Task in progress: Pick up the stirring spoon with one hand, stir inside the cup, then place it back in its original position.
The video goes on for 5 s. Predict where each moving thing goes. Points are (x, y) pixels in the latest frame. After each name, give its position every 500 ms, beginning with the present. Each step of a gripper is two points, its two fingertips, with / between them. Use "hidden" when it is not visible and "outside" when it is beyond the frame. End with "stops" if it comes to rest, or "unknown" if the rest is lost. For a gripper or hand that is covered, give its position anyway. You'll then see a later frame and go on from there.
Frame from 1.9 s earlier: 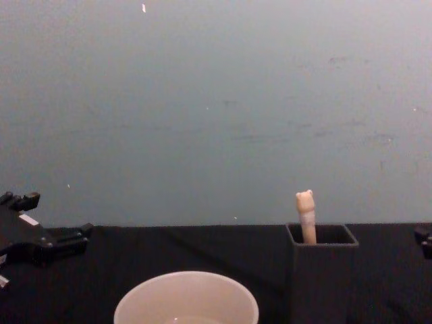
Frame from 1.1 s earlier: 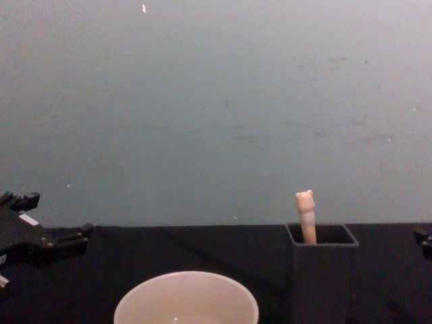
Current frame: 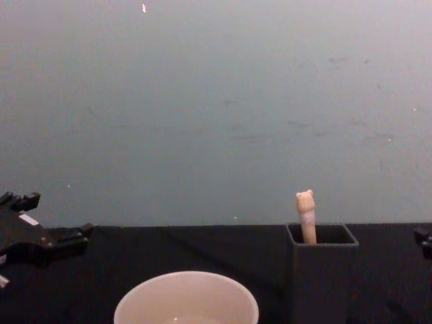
metal spoon with peach bear handle: (313, 270) (313, 270) (313, 270) (313, 270) (313, 270) (313, 270) (313, 270) (313, 270) (313, 270) (314, 240) (315, 210)
robot's right gripper: (422, 235)/outside (419, 225)/outside (375, 194)/(426, 171) (319, 214)/(369, 190) (286, 217)/(337, 197) (279, 219)/(331, 203) (276, 217)/(328, 202) (280, 216)/(324, 202) (293, 211)/(313, 205) (298, 210)/(310, 207) (303, 173)/(316, 170)

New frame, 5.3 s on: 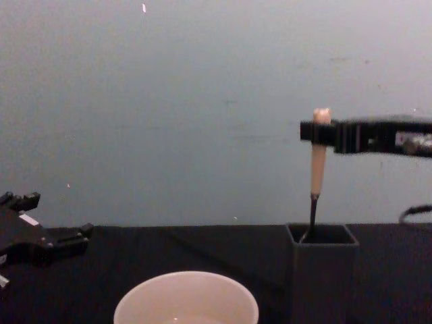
metal spoon with peach bear handle: (315, 192) (271, 181) (226, 170) (192, 205) (184, 249) (185, 263) (194, 266) (205, 267) (216, 269) (210, 268) (200, 265)
robot's right gripper: (307, 128)/(320, 126) (292, 70)/(305, 69) (232, 74)/(245, 74) (185, 135)/(198, 132) (177, 184)/(190, 179) (179, 201)/(192, 195) (185, 205)/(197, 200) (192, 207)/(204, 201) (210, 205)/(222, 199) (201, 206)/(213, 199) (174, 214)/(186, 207)

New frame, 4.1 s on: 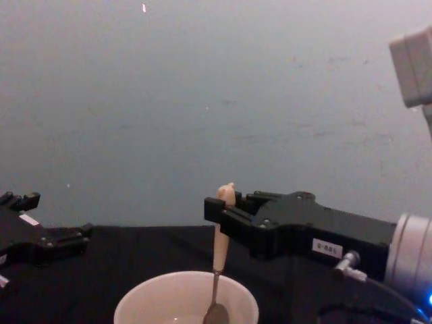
metal spoon with peach bear handle: (218, 269) (208, 267) (198, 265) (188, 263) (210, 267) (212, 277) (192, 281) (176, 267) (196, 262) (210, 260) (197, 267)
robot's right gripper: (212, 205)/(224, 199) (195, 209)/(207, 202) (170, 210)/(183, 203) (181, 202)/(193, 196) (208, 202)/(220, 196) (213, 208)/(225, 202) (182, 217)/(195, 210) (169, 202)/(182, 196) (188, 195)/(200, 189) (210, 199)/(222, 193) (215, 206)/(227, 200)

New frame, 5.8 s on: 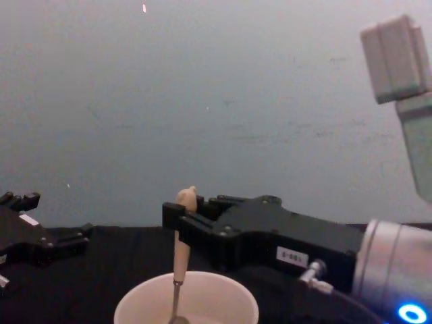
metal spoon with peach bear handle: (178, 278) (184, 264) (197, 247) (222, 205) (271, 132) (315, 140) (320, 166) (318, 211) (320, 252) (321, 269) (314, 270)
robot's right gripper: (172, 210)/(185, 203) (176, 199)/(188, 194) (191, 195)/(203, 190) (210, 139)/(223, 135) (271, 66)/(285, 65) (318, 72)/(332, 70) (315, 104)/(328, 101) (308, 150)/(321, 147) (310, 193)/(323, 190) (310, 211)/(323, 207) (305, 210)/(326, 203)

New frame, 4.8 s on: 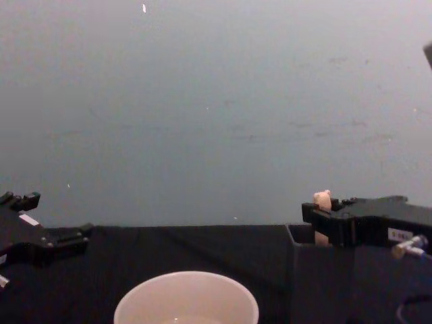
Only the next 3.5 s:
metal spoon with peach bear handle: (321, 271) (304, 270) stops
robot's right gripper: (309, 210)/(323, 206) (295, 212)/(334, 200) (289, 201)/(342, 186) (354, 141)/(410, 136) (372, 228)/(427, 217) (372, 225)/(428, 214) stops

